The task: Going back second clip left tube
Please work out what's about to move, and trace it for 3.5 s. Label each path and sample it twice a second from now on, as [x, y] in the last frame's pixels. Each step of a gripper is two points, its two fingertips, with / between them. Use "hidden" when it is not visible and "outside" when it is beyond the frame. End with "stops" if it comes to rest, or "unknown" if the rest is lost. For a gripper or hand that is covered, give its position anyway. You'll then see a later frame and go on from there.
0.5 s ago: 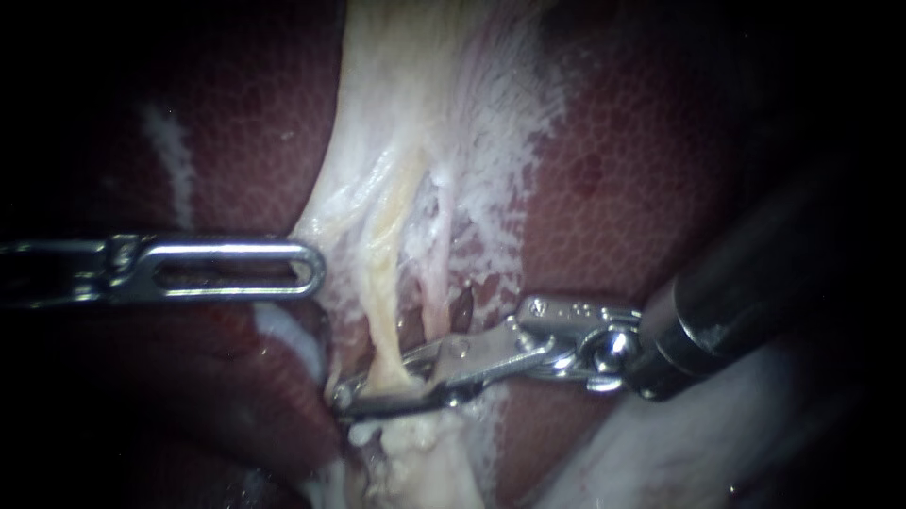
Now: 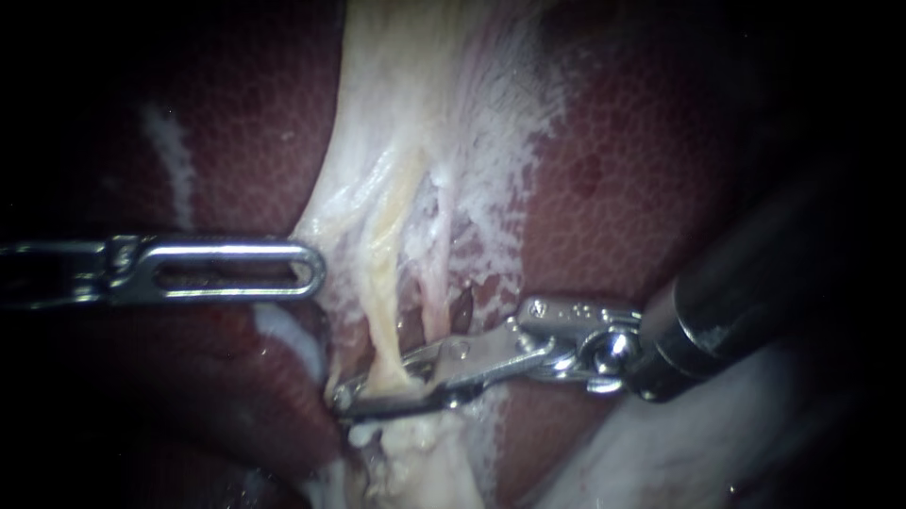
white surgical clip: [385, 394] [386, 387] [386, 380] [390, 380] [392, 379] [393, 379] [400, 379] [409, 379]
pale gallbladder with yellowish duct: [401, 163] [401, 162] [401, 161] [401, 161] [401, 161] [402, 161] [410, 162] [420, 164]
left gripper: [326, 270]/[314, 264] [325, 271]/[314, 265] [324, 273]/[313, 266] [325, 271]/[314, 265] [327, 269]/[316, 263] [329, 270]/[318, 264] [354, 275]/[342, 269] [384, 281]/[372, 276]
right gripper: [338, 393]/[341, 414] [357, 359]/[365, 416] [377, 325]/[389, 418] [470, 291]/[486, 388] [526, 244]/[540, 349] [550, 236]/[565, 342] stops

